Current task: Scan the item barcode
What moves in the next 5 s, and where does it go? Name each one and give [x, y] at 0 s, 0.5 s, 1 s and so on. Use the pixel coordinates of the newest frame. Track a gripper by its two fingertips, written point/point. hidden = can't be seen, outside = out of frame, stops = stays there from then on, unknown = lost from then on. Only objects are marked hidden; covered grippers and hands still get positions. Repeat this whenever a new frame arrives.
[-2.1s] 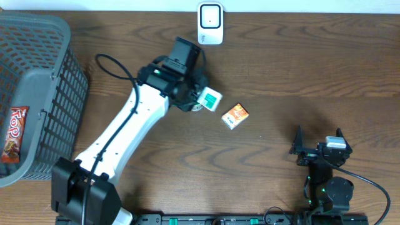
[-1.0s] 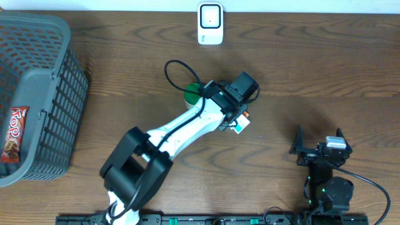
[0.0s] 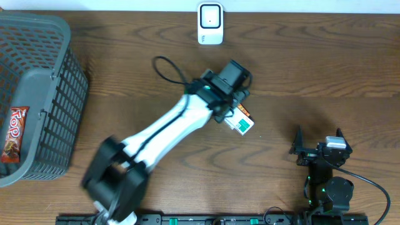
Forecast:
red wrapped chocolate bar: [15, 134] [15, 134] hidden hidden [15, 134] [15, 134] [15, 134] [15, 134] [20, 130] [43, 115] [44, 107]
robot's left gripper: [222, 109]/[239, 91] [162, 83]/[179, 59] [45, 79]/[50, 43] outside outside/[12, 100] [2, 119]/[35, 110] [12, 120]/[38, 114] [15, 118]/[29, 115] [22, 115]/[28, 113] [43, 99]/[49, 97] [34, 88]/[40, 85]

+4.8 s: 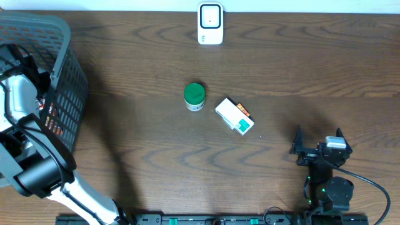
red wrapped chocolate bar: [49, 114] [36, 97] [19, 79] [17, 67] [16, 45] [86, 47] [156, 49] [222, 59] [257, 90] [272, 100] [279, 104]
robot's left gripper: [40, 92]/[45, 90] [22, 78]/[28, 75] outside outside outside [34, 8]/[36, 8] [141, 10]/[143, 10] [224, 43]/[226, 43] [259, 76]/[261, 77] [279, 84]/[280, 85] [285, 89]/[286, 89]

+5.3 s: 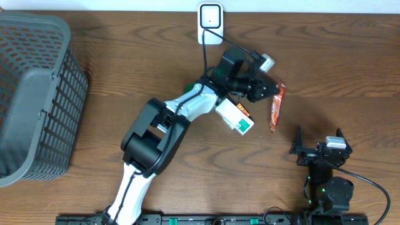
red wrapped chocolate bar: [277, 106] [261, 104] [255, 99] [253, 99] stops
robot's left gripper: [278, 89]/[279, 90] [261, 86]/[262, 87] [252, 82]/[253, 84] [225, 71]/[232, 78] [212, 44]/[221, 54] [201, 28]/[214, 29] [137, 62]/[169, 67] [95, 104]/[130, 105] [61, 150]/[98, 144] [66, 151]/[103, 145] [67, 153]/[104, 147]
robot's right gripper: [300, 126]/[335, 128] [300, 126]/[335, 128] [300, 126]/[335, 128] [300, 126]/[335, 128] [300, 126]/[335, 128] [300, 126]/[335, 128] [300, 126]/[335, 128] [300, 126]/[335, 128] [303, 123]/[340, 126] [276, 134]/[303, 131] [267, 124]/[286, 125]

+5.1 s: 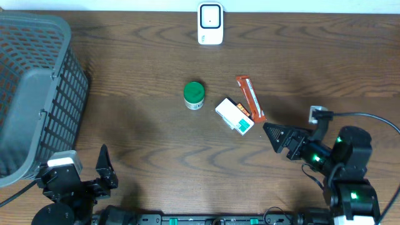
robot's right gripper: [265, 125]/[281, 127] [258, 129]/[269, 138] [259, 135]/[268, 148] [252, 131]/[263, 146] [239, 120]/[250, 131] [240, 120]/[247, 130] [242, 118]/[249, 128] [241, 119]/[245, 128] [240, 122]/[242, 126] [235, 122]/[236, 124] [238, 121]/[239, 124]

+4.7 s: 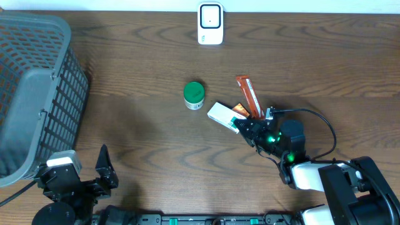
white and green medicine box: [227, 117] [232, 118] [234, 126] [236, 110] [239, 95] [241, 80] [238, 69] [245, 46] [236, 21] [225, 7] [221, 8]
robot's left gripper: [68, 153]/[104, 147] [68, 153]/[104, 147] [72, 160]/[107, 154] [74, 167]/[109, 161] stops
robot's right gripper: [235, 122]/[236, 124] [243, 122]/[243, 125] [249, 128]/[248, 132] [249, 128]/[247, 133] [254, 109]/[252, 112] [251, 92]/[250, 93] [246, 87]/[246, 87] [249, 58]/[251, 58] [236, 36]/[239, 36] [223, 22]/[227, 22] [214, 30]/[217, 29]

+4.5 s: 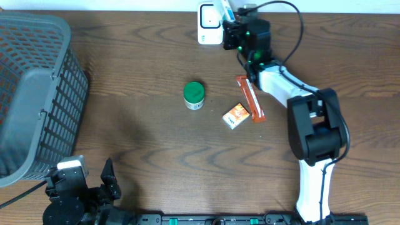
white and green medicine box: [225, 7] [221, 8] [217, 8] [216, 9] [229, 15] [275, 45] [358, 81] hidden [386, 131] stops
robot's right gripper: [223, 22]/[227, 22] [214, 30]/[217, 29] [218, 33]/[222, 32] [222, 30]/[225, 29] [231, 33]/[234, 32] [282, 64]/[284, 64] [360, 82]/[363, 83] outside outside [319, 65]/[348, 76] [247, 71]/[275, 71]

